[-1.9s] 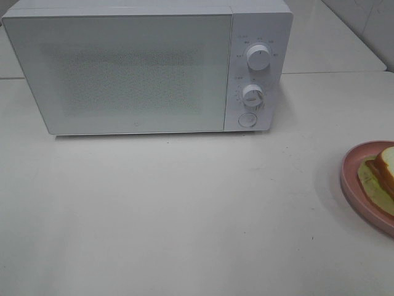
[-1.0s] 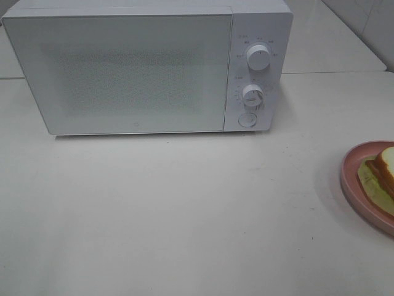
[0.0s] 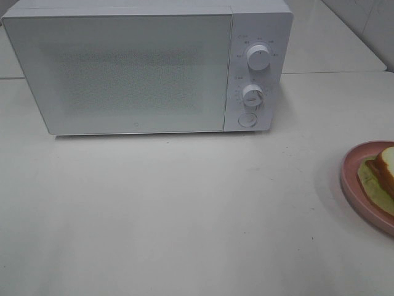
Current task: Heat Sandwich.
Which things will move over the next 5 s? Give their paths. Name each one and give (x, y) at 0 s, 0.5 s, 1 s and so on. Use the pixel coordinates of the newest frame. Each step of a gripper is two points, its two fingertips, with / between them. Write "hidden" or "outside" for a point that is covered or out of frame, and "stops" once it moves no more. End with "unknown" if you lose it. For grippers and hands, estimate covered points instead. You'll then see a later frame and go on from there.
black robot gripper: outside outside (348, 60)/(352, 57) (291, 86)/(296, 83) (253, 110)/(258, 107) (247, 122)/(251, 121) (251, 124)/(254, 122) (263, 127)/(264, 123) (267, 131)/(267, 126) (258, 129)/(258, 125) (247, 125)/(247, 121)

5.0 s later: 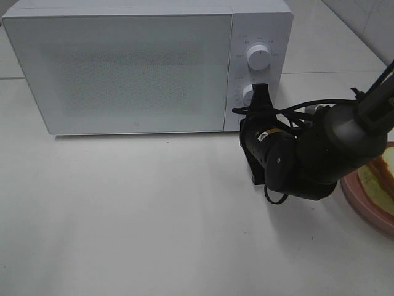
white microwave door: (126, 75) (126, 75) (126, 75) (124, 88) (88, 126) (74, 138) (71, 141) stops
black robot gripper: (247, 125)/(247, 121) (248, 122)/(248, 118) (247, 122)/(247, 118) (246, 121)/(246, 117) (246, 121)/(246, 117) (249, 120)/(249, 116) (260, 123)/(260, 118) (256, 134)/(258, 130) (249, 154)/(253, 150) (251, 177)/(267, 176) (278, 185)/(306, 182)

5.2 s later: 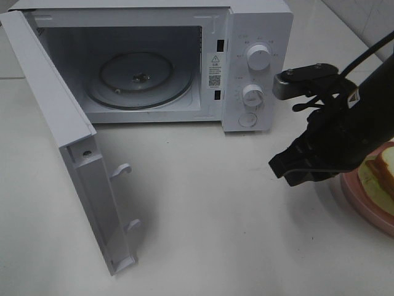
pink plate with sandwich: (388, 186) (388, 186) (388, 186) (388, 186) (388, 186) (388, 186) (391, 185) (392, 184) (393, 178) (392, 175) (389, 180)
black robot gripper: (292, 183)/(321, 177) (301, 186)/(334, 181) (326, 180)/(357, 172) (332, 191)/(372, 179) (326, 213)/(380, 197) (330, 215)/(371, 200) (352, 204)/(364, 196) (355, 204)/(365, 195) (362, 201)/(371, 192) (362, 200)/(371, 191) (353, 209)/(363, 198)

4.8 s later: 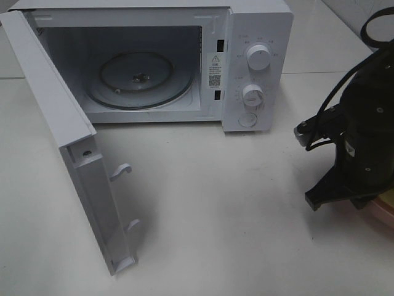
pink plate with sandwich: (392, 179) (385, 181) (380, 178) (374, 177) (361, 161) (325, 153) (289, 145) (259, 142) (246, 146) (240, 153) (243, 151)
black robot gripper: (359, 207)/(368, 197) (344, 213)/(356, 201) (341, 213)/(351, 200) (352, 215)/(357, 200) (361, 200)/(363, 184) (343, 193)/(344, 178) (326, 186)/(326, 172) (307, 185)/(308, 170) (298, 188)/(300, 173) (293, 193)/(294, 179) (293, 189)/(295, 175)

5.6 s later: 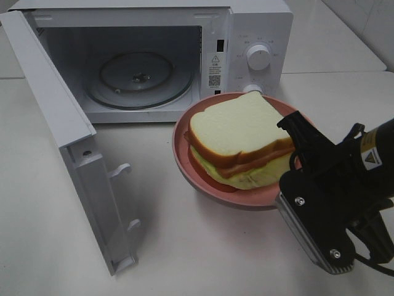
pink plate with sandwich: (246, 149) (208, 138) (171, 128) (149, 117) (132, 106) (135, 94) (135, 88) (139, 79) (143, 75) (145, 78) (147, 78)
black robot gripper: (294, 184)/(295, 170) (252, 169)/(253, 156) (211, 154)/(212, 142) (187, 139)/(188, 128) (169, 126)/(170, 115) (165, 113)/(166, 103) (161, 107)/(162, 97) (153, 99)/(154, 90) (150, 96)/(151, 87) (149, 99)/(150, 90) (151, 108)/(151, 81)

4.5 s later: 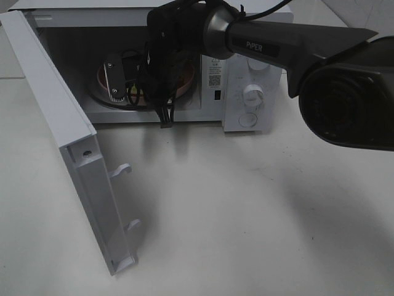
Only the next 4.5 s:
black robot gripper: (149, 99)/(150, 90) (151, 108)/(151, 81) (160, 115)/(160, 72) (172, 124)/(172, 69) (193, 141)/(195, 77) (221, 173)/(225, 102) (252, 189)/(271, 140) (283, 205)/(317, 177) (326, 226)/(363, 208) outside

